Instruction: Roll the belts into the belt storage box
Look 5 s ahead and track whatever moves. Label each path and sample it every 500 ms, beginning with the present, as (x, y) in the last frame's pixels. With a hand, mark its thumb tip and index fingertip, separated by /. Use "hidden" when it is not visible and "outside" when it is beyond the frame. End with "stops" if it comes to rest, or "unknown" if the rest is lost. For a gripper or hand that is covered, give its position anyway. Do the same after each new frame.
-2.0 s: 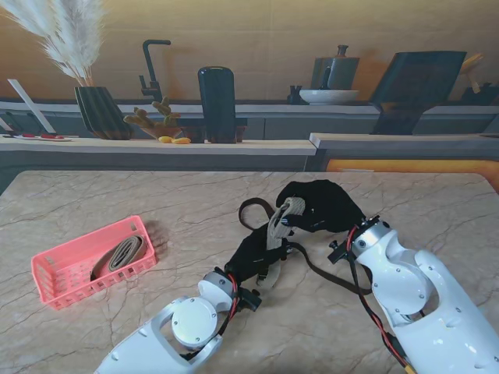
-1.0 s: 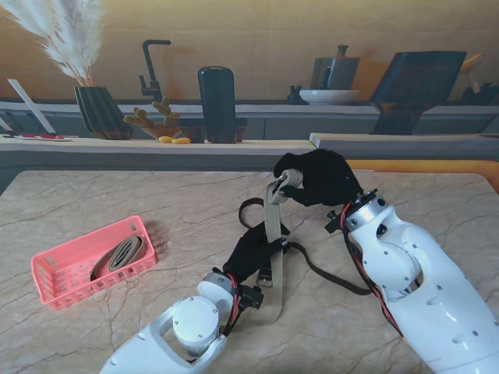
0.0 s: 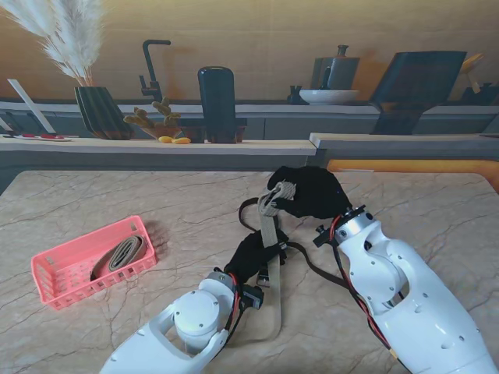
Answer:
beige woven belt with black tip: (272, 245) (271, 256) (269, 262) (268, 262) (268, 262) (267, 265) (265, 268) (265, 269) (268, 269) (272, 273) (276, 277)
left hand: (285, 245)/(287, 238) (285, 250)/(288, 242) (281, 242)/(280, 239) (278, 242)/(276, 235) (276, 244)/(273, 233) (274, 243)/(268, 230) (272, 242)/(264, 228) (272, 242)/(261, 227) (280, 248)/(267, 229) (286, 257)/(275, 236) (293, 266)/(282, 243)
right hand: (273, 203)/(268, 188) (267, 214)/(264, 199) (266, 228)/(260, 213) (263, 232)/(258, 218) (265, 232)/(259, 217) (265, 244)/(256, 224) (265, 256)/(253, 231) (267, 263)/(254, 235) (277, 255)/(266, 231) (282, 254)/(267, 233) (287, 253)/(269, 235)

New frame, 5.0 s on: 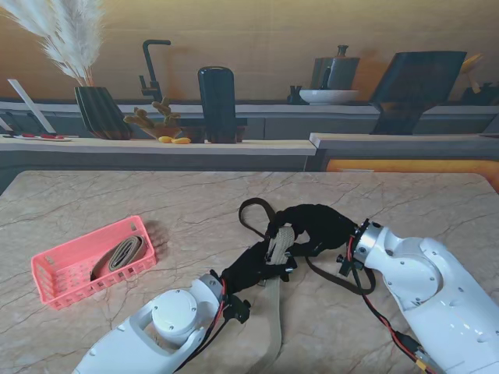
beige woven belt with black tip: (276, 277) (276, 277) (276, 277) (274, 276) (275, 258) (276, 247) (278, 242) (276, 248) (271, 256) (266, 258) (261, 259)
left hand: (293, 266)/(283, 244) (292, 266)/(282, 242) (292, 266)/(282, 243) (289, 264)/(281, 242) (287, 254)/(283, 236) (285, 250)/(285, 235) (284, 249)/(286, 238) (284, 249)/(286, 240) (276, 236)/(279, 238) (267, 234)/(271, 236) (259, 231)/(261, 230)
right hand: (287, 252)/(269, 235) (285, 249)/(268, 216) (283, 252)/(268, 233) (277, 250)/(268, 232) (285, 228)/(280, 206) (289, 215)/(285, 192) (289, 209)/(285, 184) (281, 216)/(275, 193) (273, 228)/(266, 205) (268, 239)/(257, 216) (263, 254)/(249, 226)

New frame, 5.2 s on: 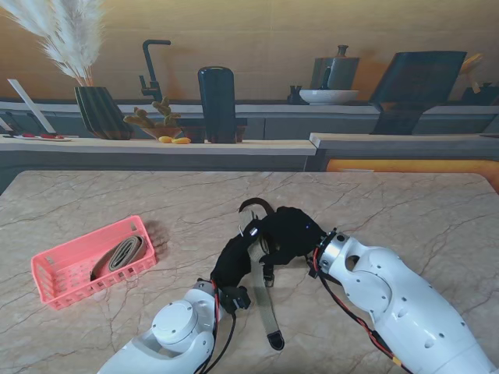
beige woven belt with black tip: (259, 259) (257, 257) (260, 257) (262, 256) (267, 258) (268, 260) (271, 257) (271, 254) stops
left hand: (256, 230)/(257, 228) (265, 237)/(256, 224) (272, 241)/(259, 224) (282, 245)/(263, 222) (289, 251)/(270, 221) (289, 258)/(274, 223) (289, 253)/(275, 221) (292, 251)/(277, 222) stops
right hand: (261, 261)/(246, 230) (264, 266)/(249, 235) (271, 269)/(257, 235) (283, 257)/(272, 224) (284, 247)/(276, 211) (276, 248)/(267, 222) (278, 244)/(269, 220) (279, 240)/(271, 212) (276, 239)/(270, 206) (274, 238)/(270, 216) (273, 238)/(271, 217)

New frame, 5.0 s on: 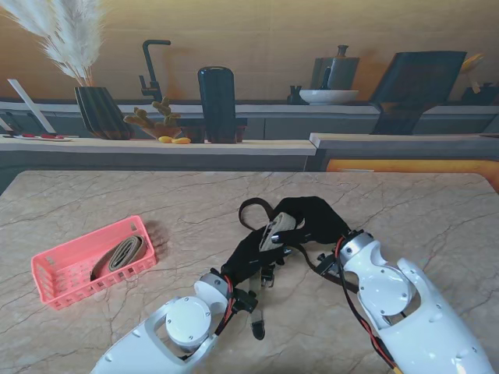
beige woven belt with black tip: (271, 252) (277, 244) (273, 246) (273, 245) (277, 237) (276, 234) (268, 238) (261, 242) (256, 245) stops
left hand: (289, 250)/(276, 226) (289, 248)/(278, 225) (288, 249)/(276, 229) (285, 250)/(277, 233) (285, 248)/(285, 235) (280, 246)/(288, 237) (268, 240)/(276, 233) (257, 234)/(263, 230) (252, 232)/(255, 228) (258, 236)/(252, 227) (264, 241)/(249, 225)
right hand: (273, 238)/(271, 217) (278, 231)/(274, 209) (274, 233)/(265, 212) (272, 232)/(267, 213) (273, 226)/(271, 203) (270, 227)/(268, 202) (266, 239)/(260, 213) (262, 251)/(253, 224) (260, 261)/(247, 230) (261, 266)/(243, 231) (261, 272)/(239, 232)

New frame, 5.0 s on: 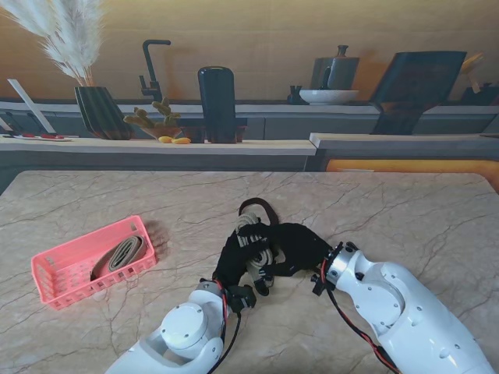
beige woven belt with black tip: (255, 246) (258, 247) (265, 247) (267, 253) (271, 258) (269, 259) (269, 259) (271, 256) (274, 252) (274, 256) (274, 264)
left hand: (264, 241)/(249, 225) (271, 243)/(253, 223) (282, 245)/(262, 220) (286, 254)/(268, 223) (292, 260)/(275, 225) (289, 263)/(274, 227) (289, 263)/(274, 227) (290, 261)/(274, 227) (291, 259)/(275, 228) (289, 262)/(276, 235) (286, 270)/(276, 246)
right hand: (261, 272)/(239, 232) (264, 279)/(245, 239) (282, 270)/(267, 234) (299, 256)/(284, 222) (292, 253)/(272, 222) (285, 255)/(268, 227) (276, 256)/(266, 228) (275, 248)/(268, 228) (273, 241)/(270, 227) (280, 245)/(273, 227) (293, 259)/(279, 226)

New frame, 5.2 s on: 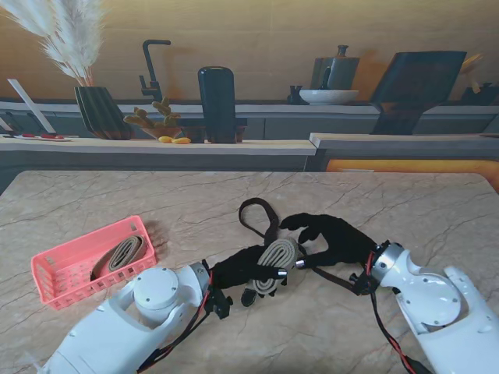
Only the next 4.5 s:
beige woven belt with black tip: (274, 267) (274, 271) (271, 270) (271, 269) (270, 264) (270, 253) (271, 250) (271, 244) (272, 241) (274, 237)
left hand: (285, 273)/(277, 251) (285, 278)/(277, 254) (283, 277)/(275, 253) (283, 274)/(274, 252) (281, 264)/(272, 245) (281, 255)/(271, 233) (280, 255)/(271, 226) (275, 259)/(269, 225) (275, 258)/(266, 225) (281, 251)/(265, 222)
right hand: (298, 264)/(281, 226) (296, 268)/(276, 234) (288, 269)/(271, 241) (284, 269)/(270, 241) (281, 266)/(271, 237) (279, 257)/(271, 231) (275, 255)/(272, 228) (274, 249)/(274, 226) (270, 243)/(273, 222) (271, 240)/(273, 220)

